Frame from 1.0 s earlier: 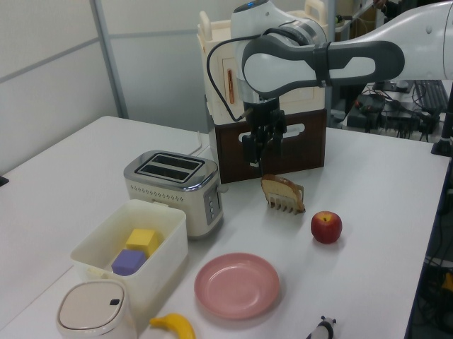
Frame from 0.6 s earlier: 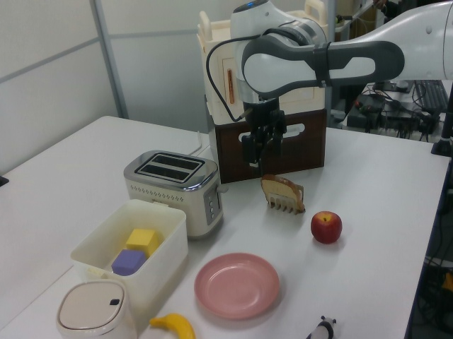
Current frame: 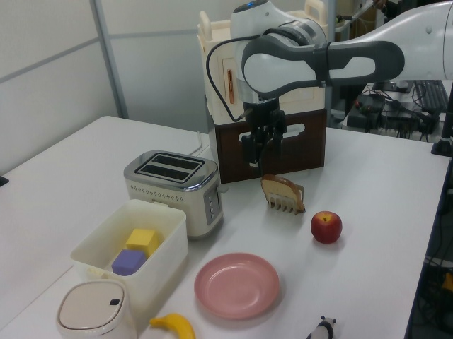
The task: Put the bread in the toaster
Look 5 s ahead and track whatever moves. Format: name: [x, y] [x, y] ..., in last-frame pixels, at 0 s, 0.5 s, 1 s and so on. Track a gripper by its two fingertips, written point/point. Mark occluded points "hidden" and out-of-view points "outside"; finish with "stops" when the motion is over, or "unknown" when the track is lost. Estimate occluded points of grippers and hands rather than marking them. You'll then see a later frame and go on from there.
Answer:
slice of bread: [282, 193] [282, 193] [282, 193] [282, 193] [282, 193] [282, 193] [282, 193] [282, 193] [281, 194] [273, 166] [228, 132]
gripper: [277, 155]/[258, 173] [277, 155]/[258, 173] [277, 155]/[258, 173] [277, 155]/[258, 173] [276, 155]/[257, 173] [274, 157]/[256, 176] [279, 164]/[262, 182] [285, 171]/[270, 188] [278, 179]/[275, 183] [272, 152]/[270, 154] [233, 112]/[231, 114]

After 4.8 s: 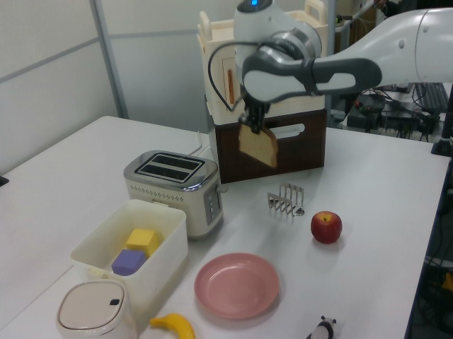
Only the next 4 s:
slice of bread: [258, 145] [197, 118] [161, 138] [156, 150] [170, 165] [166, 171] [160, 175] stops
gripper: [258, 130]/[256, 132] [205, 102]/[202, 103] [166, 126]/[163, 127] [162, 138]/[159, 139] [180, 154]/[177, 156] [186, 160]/[178, 166] [189, 151]/[172, 161] [196, 143]/[171, 157] [248, 149]/[223, 165]

